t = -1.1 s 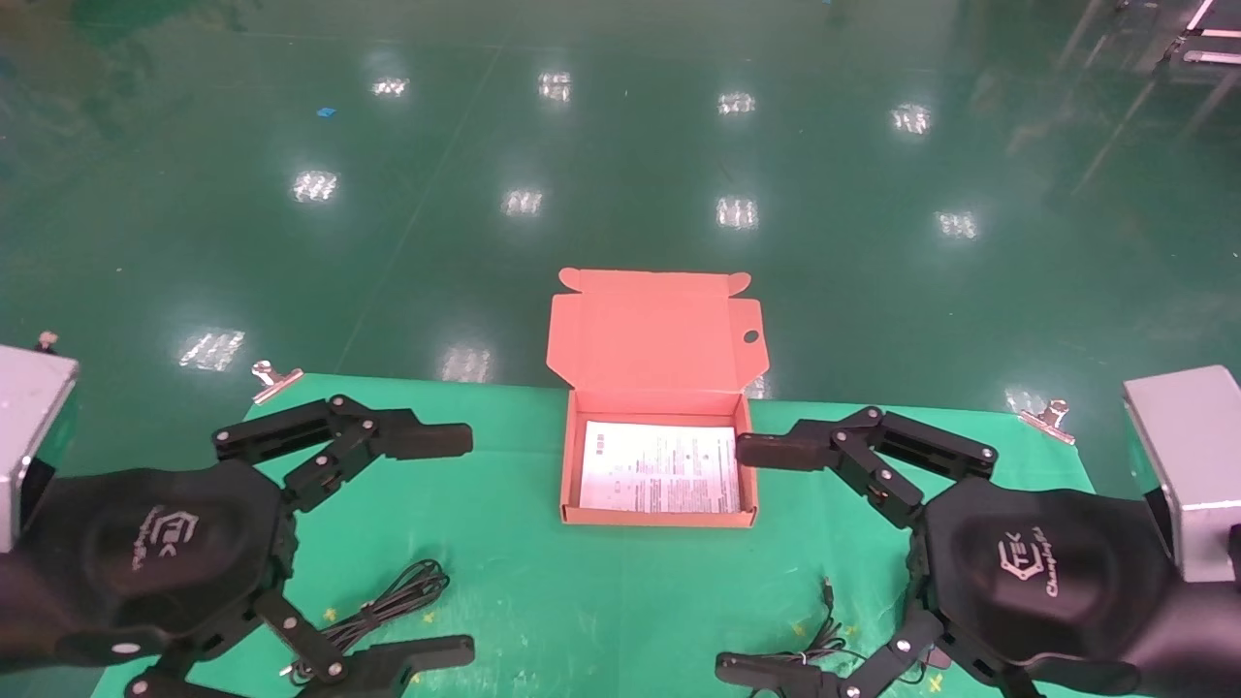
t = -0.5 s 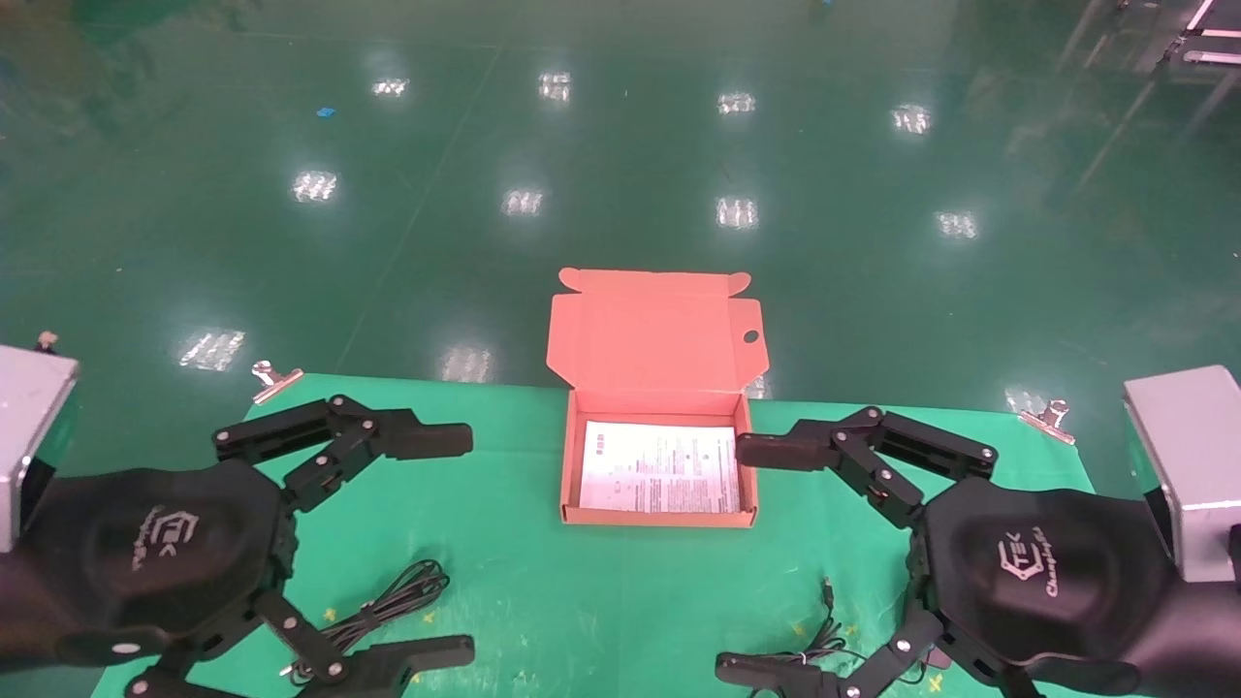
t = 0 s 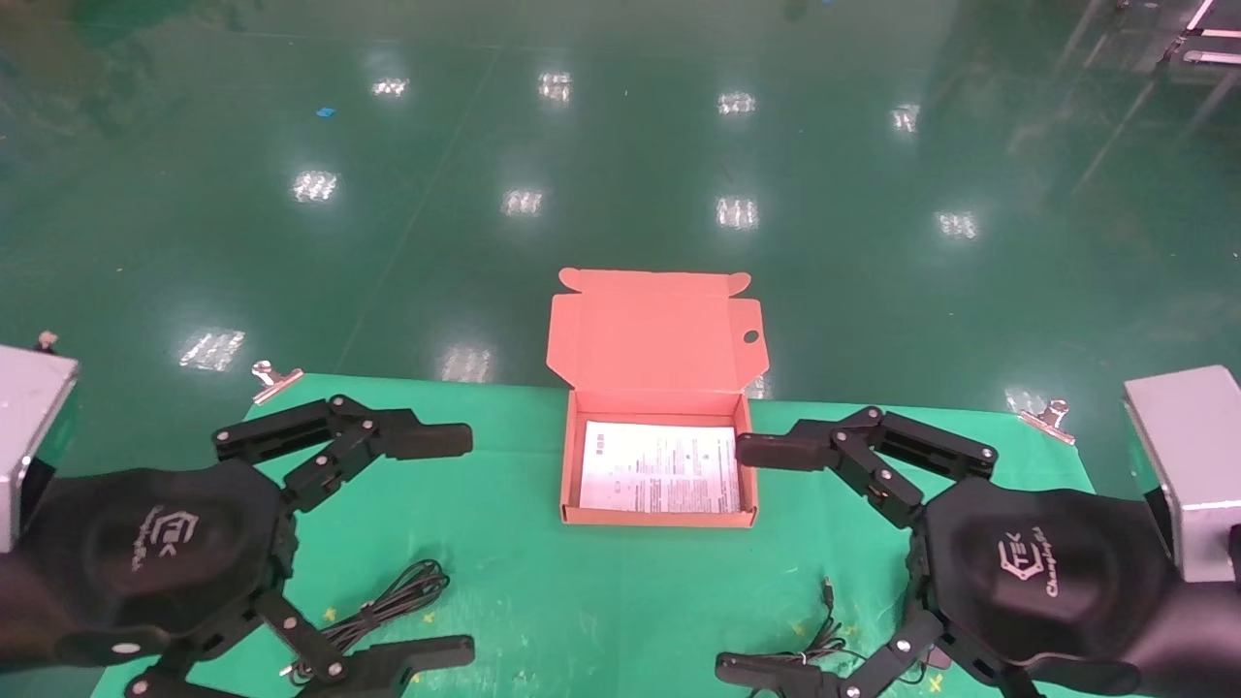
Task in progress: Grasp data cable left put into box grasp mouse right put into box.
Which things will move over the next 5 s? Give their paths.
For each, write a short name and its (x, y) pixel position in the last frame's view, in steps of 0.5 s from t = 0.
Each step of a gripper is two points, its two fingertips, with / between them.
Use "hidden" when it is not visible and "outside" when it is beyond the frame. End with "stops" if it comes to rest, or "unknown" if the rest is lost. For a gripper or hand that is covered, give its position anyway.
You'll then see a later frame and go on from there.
bundled black data cable: (370, 618) (370, 618) (370, 618) (370, 618) (370, 618) (370, 618) (370, 618) (370, 618) (370, 618) (324, 578) (296, 521)
black wired mouse: (933, 618) (933, 618) (933, 618) (933, 618) (933, 618) (933, 618) (933, 618) (933, 618) (933, 618) (925, 609) (901, 577)
robot's left gripper: (452, 627)/(453, 458) (435, 668)/(445, 522) (401, 667)/(421, 551) (352, 639)/(367, 548) (351, 643)/(349, 565) (361, 659)/(351, 586) (359, 660)/(349, 589) (360, 655)/(352, 594) (363, 643)/(358, 604) (358, 627)/(356, 613) (283, 536)/(283, 527)
robot's right gripper: (755, 636)/(760, 473) (773, 679)/(769, 517) outside/(829, 580) (897, 668)/(845, 581) (873, 673)/(826, 598) (858, 684)/(816, 611) (855, 683)/(816, 611) (851, 678)/(817, 616) (841, 665)/(821, 628) (835, 649)/(828, 636) (864, 547)/(862, 542)

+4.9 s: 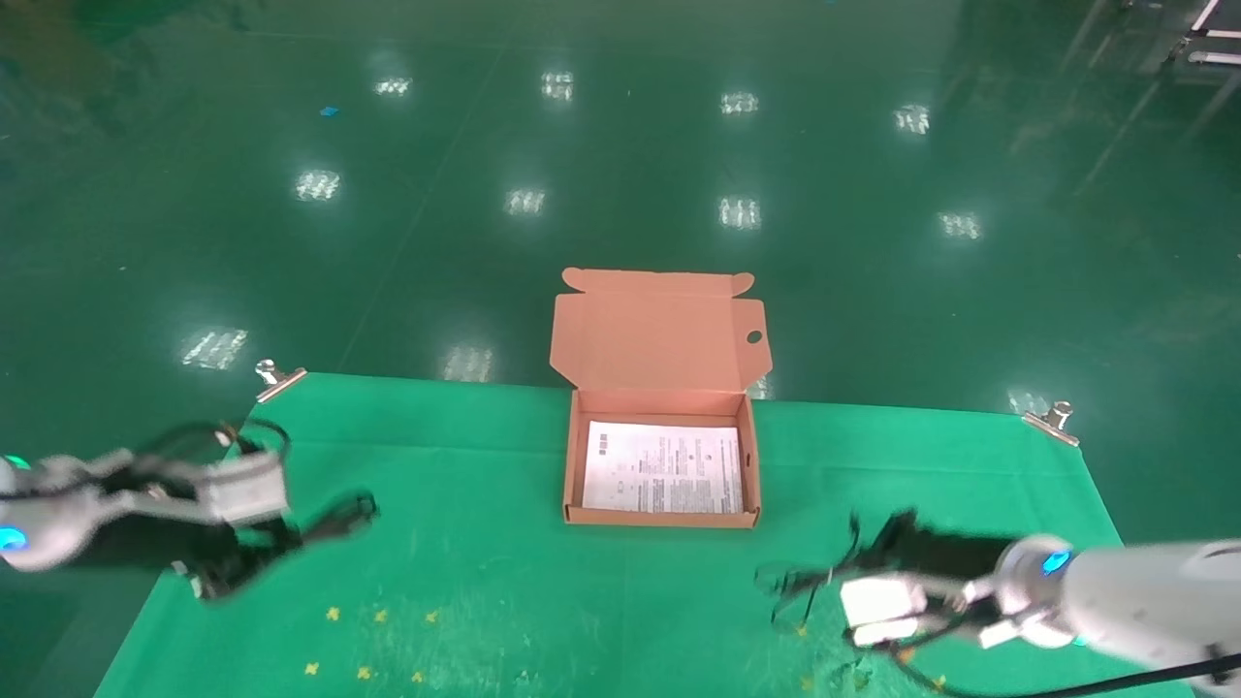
bundled black data cable: (287, 545) (331, 423) (375, 302) (419, 180) (379, 222) (340, 264) (301, 306) (322, 306) (494, 335) (626, 382) (633, 411)
black wired mouse: (919, 601) (829, 483) (739, 365) (650, 246) (636, 312) (622, 378) (609, 444) (620, 450) (638, 465) stops
robot's left gripper: (298, 568)/(297, 558) (296, 390)/(296, 380) (383, 254)/(382, 244) (409, 212)/(407, 202) (349, 279)/(348, 269) (282, 320)/(282, 310) (276, 324)/(276, 313) (316, 328)/(316, 318) (465, 349)/(466, 340) (590, 385)/(592, 377) (637, 398)/(639, 390)
robot's right gripper: (858, 583)/(856, 578) (842, 353)/(842, 348) (714, 157)/(714, 151) (627, 133)/(628, 127) (607, 218)/(607, 214) (589, 311)/(589, 306) (617, 379)/(619, 375) (643, 393)/(646, 388) (705, 380)/(716, 360) (831, 371)/(860, 324) (879, 386)/(921, 319)

